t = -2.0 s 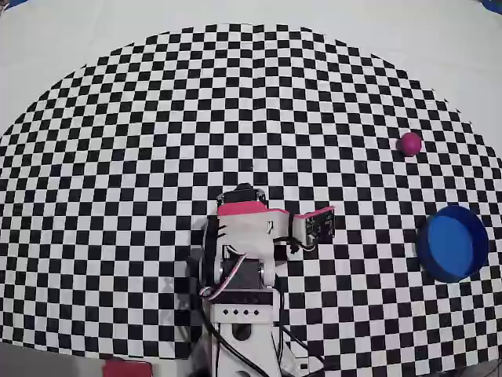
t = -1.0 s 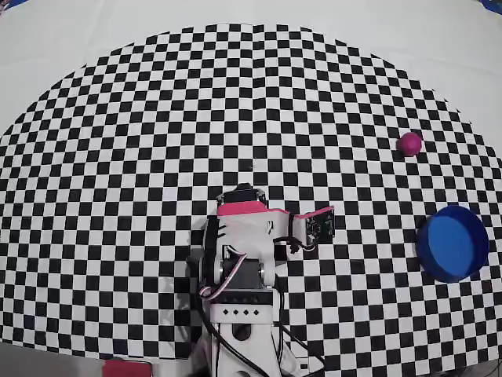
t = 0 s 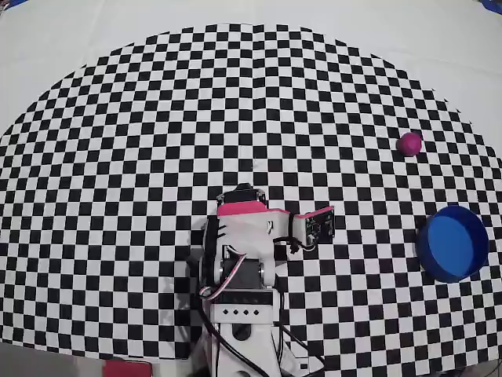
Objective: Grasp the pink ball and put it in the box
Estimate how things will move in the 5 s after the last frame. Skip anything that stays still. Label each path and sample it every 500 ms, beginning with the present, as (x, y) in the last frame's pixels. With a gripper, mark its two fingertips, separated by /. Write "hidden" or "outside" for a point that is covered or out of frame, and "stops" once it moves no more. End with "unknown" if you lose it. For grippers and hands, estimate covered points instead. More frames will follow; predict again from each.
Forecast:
gripper: (251, 169)/(251, 169) (251, 169)/(251, 169) (251, 169)/(251, 169) (251, 169)/(251, 169) (251, 169)/(251, 169) (248, 169)/(248, 169) (248, 169)/(248, 169) (248, 164)/(248, 164) (248, 136)/(248, 136) (247, 93)/(247, 93) (249, 89)/(249, 89)

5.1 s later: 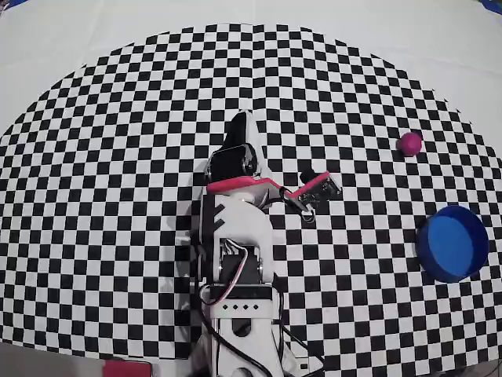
gripper: (250, 94)/(250, 94) (258, 97)/(223, 94) (264, 96)/(226, 97) (296, 101)/(259, 97) (335, 111)/(299, 102) (366, 125)/(331, 111) (390, 140)/(357, 122) (410, 158)/(380, 137) (416, 164)/(386, 141) (416, 167)/(387, 144) (412, 174)/(385, 152)

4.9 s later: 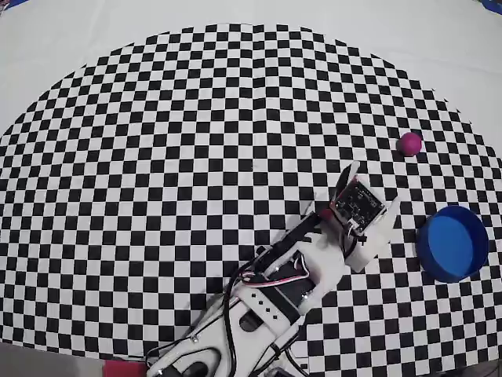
gripper: (414, 171)/(386, 149) (415, 171)/(388, 149) (420, 165)/(394, 143) (426, 160)/(401, 138) (433, 152)/(409, 130) (437, 148)/(414, 127) (441, 140)/(419, 120) (440, 142)/(419, 122) (442, 137)/(421, 118) stops

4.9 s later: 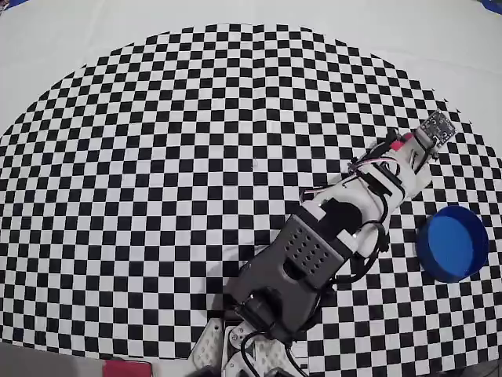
gripper: (441, 136)/(421, 117) (445, 132)/(425, 113) (446, 130)/(427, 112) (447, 129)/(428, 111) (448, 129)/(429, 110) (445, 133)/(426, 115) (448, 129)/(429, 111) (446, 132)/(427, 114) (445, 132)/(427, 114) (443, 132)/(435, 124) (448, 124)/(440, 116)

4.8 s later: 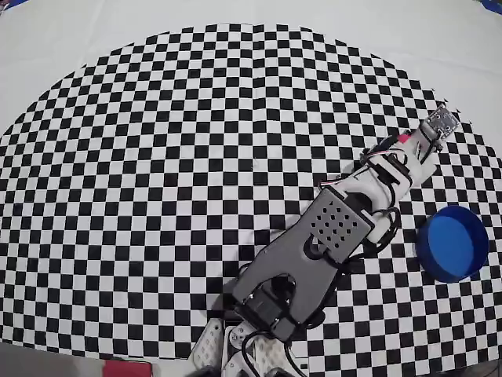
gripper: (445, 129)/(437, 121) (452, 120)/(444, 111) (459, 124)/(450, 115) (472, 135)/(463, 125) (482, 154)/(474, 143) (490, 172)/(482, 160) outside/(498, 191) outside outside/(500, 210) (496, 221)/(490, 209) (496, 219)/(490, 207)

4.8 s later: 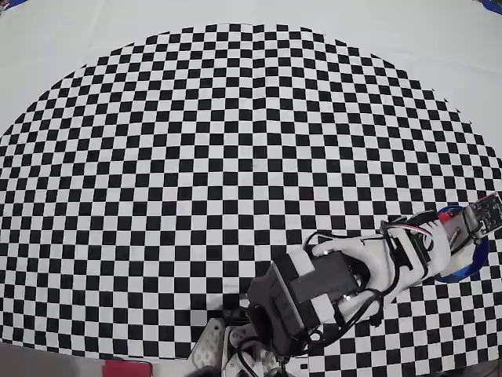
gripper: (498, 218)/(492, 206) (496, 219)/(490, 208) (500, 217)/(494, 205) (498, 219)/(492, 207) (498, 219)/(492, 207) (498, 219)/(492, 207) (500, 218)/(486, 188) outside/(499, 164) (445, 115)/(445, 115) (352, 106)/(352, 106) (302, 129)/(302, 129)

